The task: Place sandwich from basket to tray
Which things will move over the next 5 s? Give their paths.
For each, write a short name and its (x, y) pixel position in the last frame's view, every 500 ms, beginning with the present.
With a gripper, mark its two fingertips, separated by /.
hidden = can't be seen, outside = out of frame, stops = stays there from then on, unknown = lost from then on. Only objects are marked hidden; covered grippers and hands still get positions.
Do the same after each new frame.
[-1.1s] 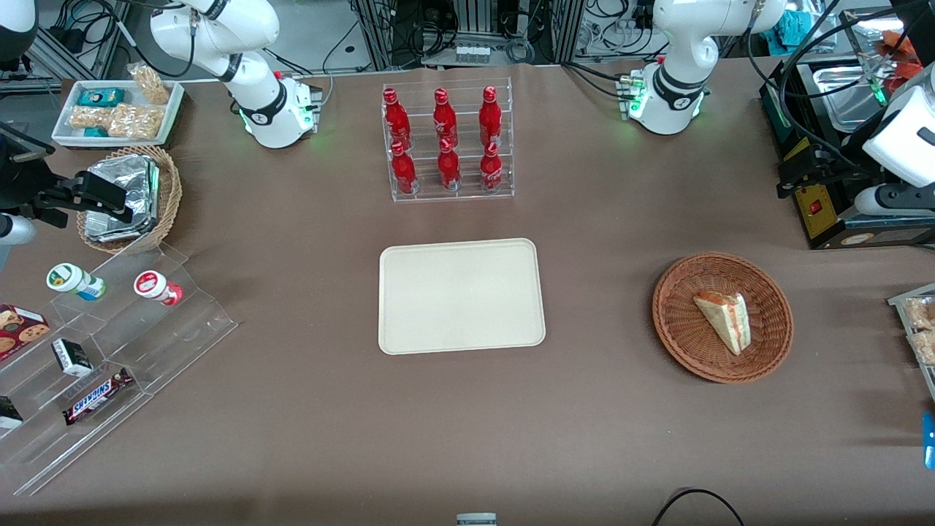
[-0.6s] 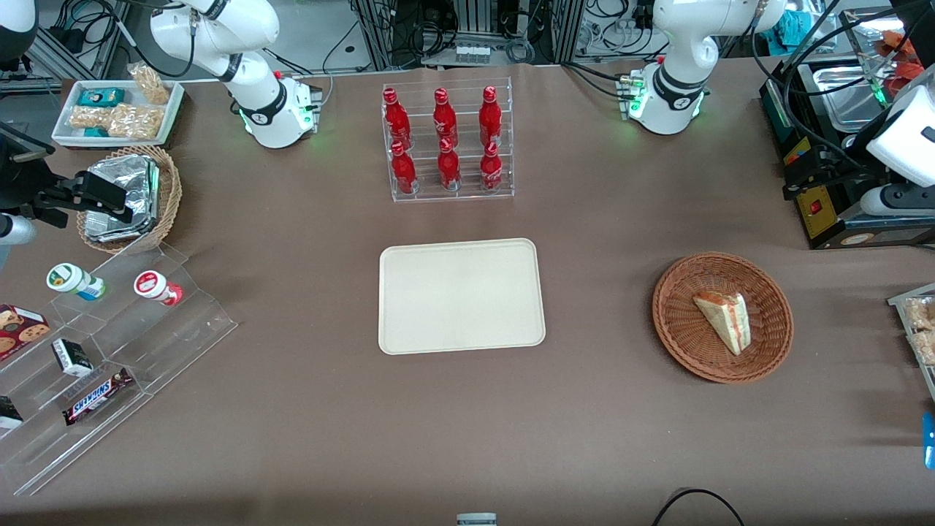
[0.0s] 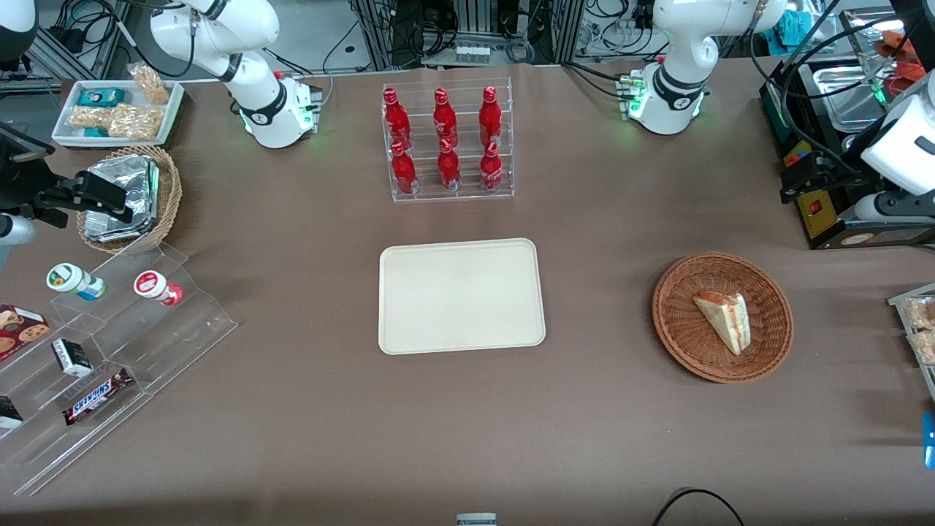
wedge sandwich: (725, 319) (725, 319) (725, 319) (725, 319) (725, 319) (725, 319) (708, 310) (608, 299) (502, 295) (463, 296) (456, 298)
gripper: (785, 198)/(849, 197) (773, 211)/(833, 211) (743, 251)/(796, 250) (725, 299)/(769, 294) (723, 321)/(755, 300) (715, 320)/(733, 305) (712, 299)/(718, 296) (607, 278)/(613, 278) (488, 273)/(495, 272) (455, 281)/(461, 280) (439, 289)/(464, 285)

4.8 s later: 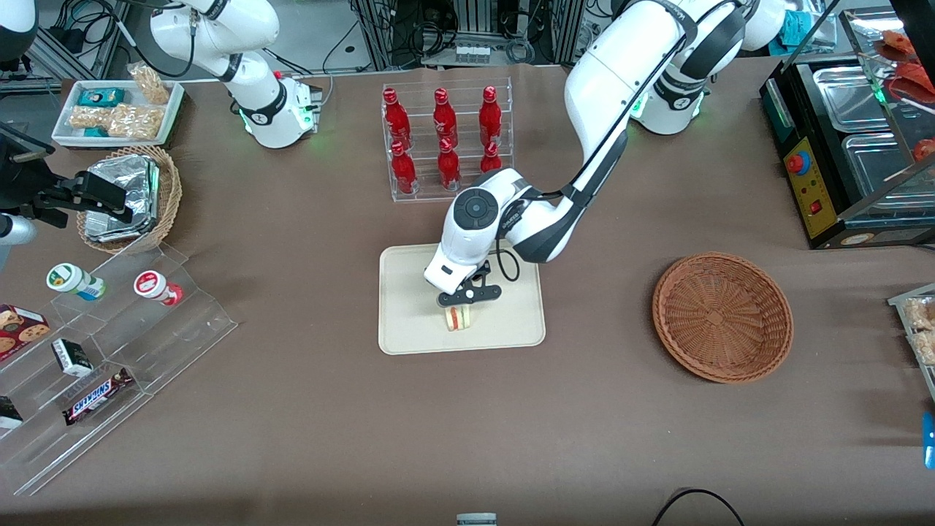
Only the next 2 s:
gripper: (446, 287)/(460, 285) (449, 280)/(490, 275) (538, 279)/(583, 271) (661, 245)/(714, 246) (761, 223)/(822, 224)

